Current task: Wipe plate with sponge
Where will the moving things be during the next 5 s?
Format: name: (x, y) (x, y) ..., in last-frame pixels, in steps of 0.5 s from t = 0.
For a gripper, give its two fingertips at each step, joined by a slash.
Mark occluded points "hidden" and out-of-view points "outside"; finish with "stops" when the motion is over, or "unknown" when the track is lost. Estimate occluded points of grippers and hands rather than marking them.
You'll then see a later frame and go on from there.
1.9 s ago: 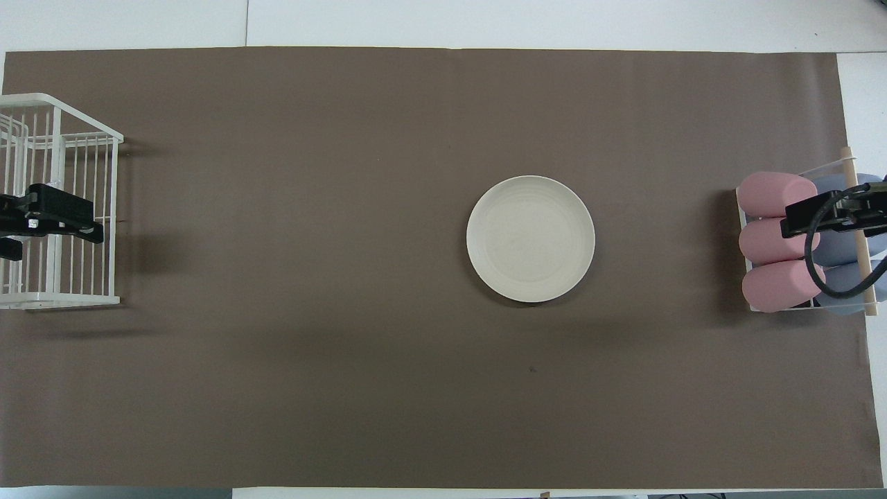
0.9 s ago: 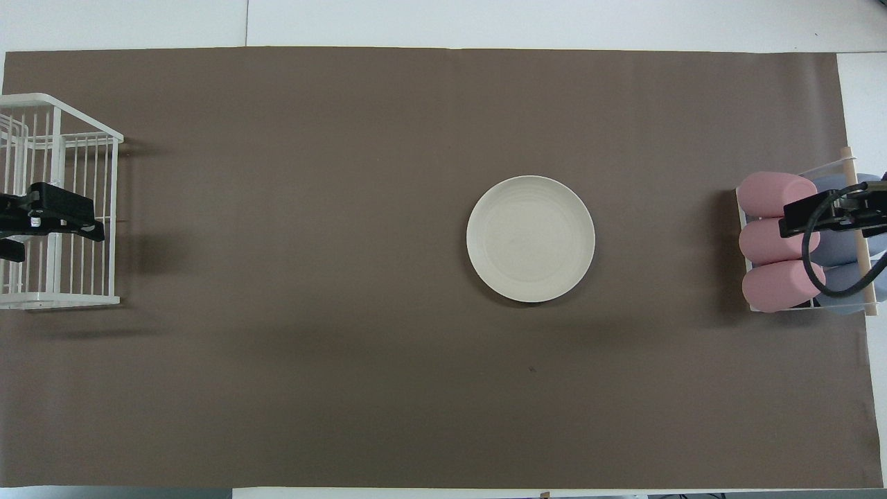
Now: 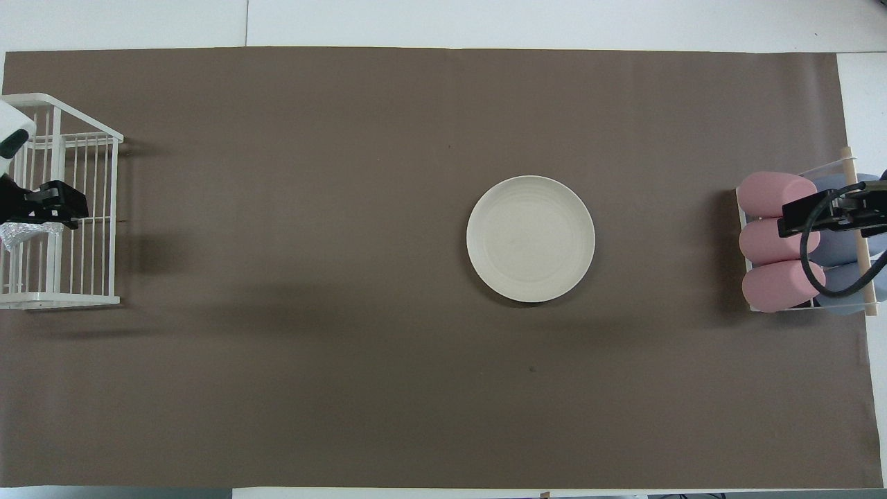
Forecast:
silver mesh sponge: (25, 233) (21, 231) (19, 228) (19, 227) (19, 226) (59, 226) (99, 227) (203, 212) (272, 219) (304, 239) (381, 299)
robot's left gripper: (67, 222)/outside (81, 203)/(1, 199) (84, 204)/(10, 191) (73, 209)/(13, 201) (47, 206)/(41, 206) (65, 202)/(60, 202) (147, 199)/(142, 201) (199, 189)/(196, 192) (252, 206)/(251, 210) (301, 253)/(301, 256) (352, 290)/(353, 293)
robot's right gripper: (863, 226)/(784, 227) (863, 226)/(784, 226) (862, 227)/(783, 224) (856, 231)/(777, 218) (822, 257)/(751, 219) (789, 280)/(737, 215) (727, 307)/(696, 229) (723, 305)/(695, 228) (628, 310)/(609, 230) (613, 319)/(592, 240) (561, 317)/(551, 236)

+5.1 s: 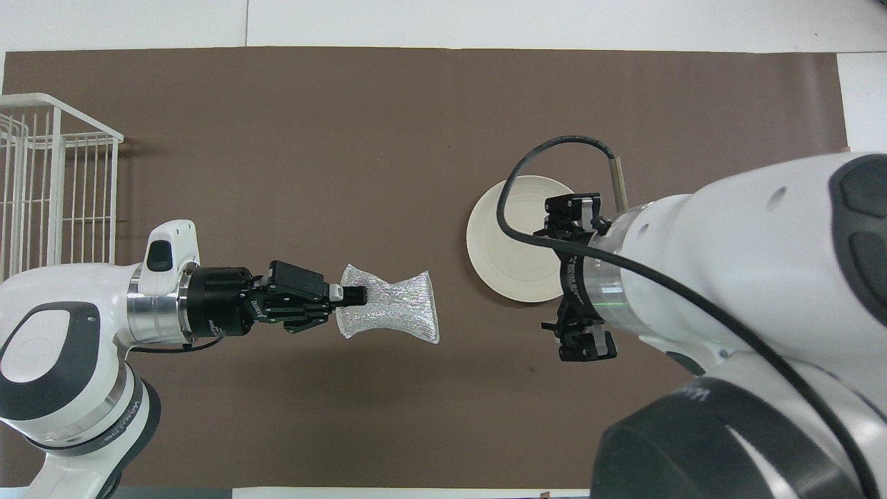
silver mesh sponge: (389, 305) (406, 311) (401, 314) (398, 317) (397, 320) (393, 325) (392, 326) (435, 284) (481, 254) (507, 248) (506, 248)
robot's left gripper: (359, 293)/(359, 295) (380, 301)/(380, 303) (378, 305)/(378, 307) (379, 310)/(379, 312) (378, 314)/(378, 315) (378, 321)/(378, 322) (377, 323)/(377, 327) (361, 314)/(362, 336) (346, 314)/(341, 338) (297, 323)/(276, 341) (265, 326)/(226, 336)
robot's right gripper: (550, 320)/(541, 239) (470, 359)/(466, 278) (408, 376)/(405, 299) (415, 366)/(411, 291) (417, 361)/(414, 288) (411, 335)/(409, 317) (412, 329)/(411, 320) (435, 310)/(434, 302) (492, 248)/(490, 242) (515, 248)/(513, 243) (511, 248)/(509, 243)

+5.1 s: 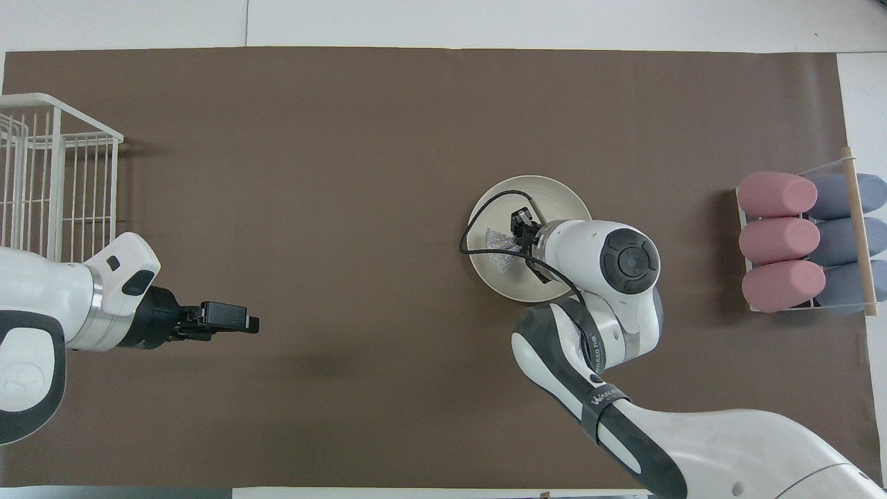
silver mesh sponge: (506, 248) (534, 239) (549, 237) (506, 244) (492, 246) (521, 237) (535, 233) (516, 239) (498, 244) (480, 254) (451, 291)
robot's left gripper: (255, 324)/(212, 333) (242, 319)/(193, 329) (240, 312)/(192, 328) (241, 312)/(192, 328) (241, 312)/(192, 328) (241, 312)/(192, 328) (241, 312)/(192, 328) (241, 311)/(192, 327) (239, 305)/(190, 323) (272, 286)/(234, 312) (326, 263)/(309, 296)
robot's right gripper: (518, 244)/(515, 239) (547, 231)/(544, 226) (559, 227)/(557, 222) (522, 238)/(519, 234) (501, 245)/(499, 241) (540, 226)/(538, 222) (547, 224)/(544, 220) (523, 234)/(521, 229) (513, 242)/(511, 237) (490, 253)/(488, 247) (474, 300)/(472, 292)

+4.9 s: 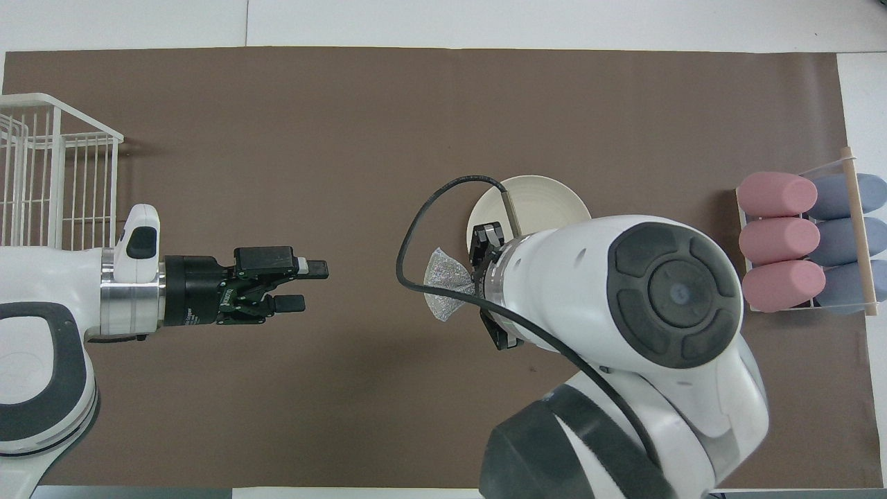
silver mesh sponge: (456, 284) (427, 322) (427, 324) (428, 324) (429, 322) (435, 315) (409, 315) (350, 325) (282, 325) (162, 319) hidden
robot's left gripper: (323, 268)/(302, 300) (353, 263)/(346, 301) (392, 293)/(379, 326) (414, 310)/(405, 328) (414, 319)/(413, 321) (410, 316)/(410, 318) (385, 307)/(383, 309) (333, 319)/(331, 321) (240, 312)/(237, 313) (149, 299)/(145, 299) (47, 254)/(42, 254)
robot's right gripper: (476, 290)/(475, 282) (454, 325)/(452, 317) (453, 327)/(451, 318) (453, 327)/(451, 318) (454, 329)/(452, 315) (519, 327)/(480, 263) (678, 246)/(610, 216) (795, 210)/(722, 209) (819, 208)/(742, 217) (830, 215)/(754, 226) (829, 216)/(758, 227)

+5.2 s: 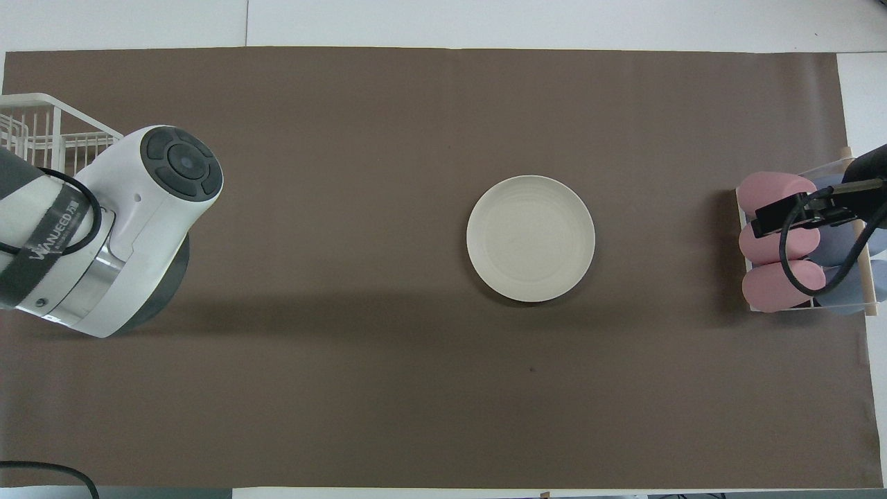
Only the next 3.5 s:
robot's left gripper: (18, 232)/(13, 232) (20, 188)/(16, 187) (22, 168)/(19, 168) (23, 170)/(19, 170) (46, 173)/outside (78, 180)/(7, 174) (106, 186)/(31, 202) (87, 235)/(7, 256)

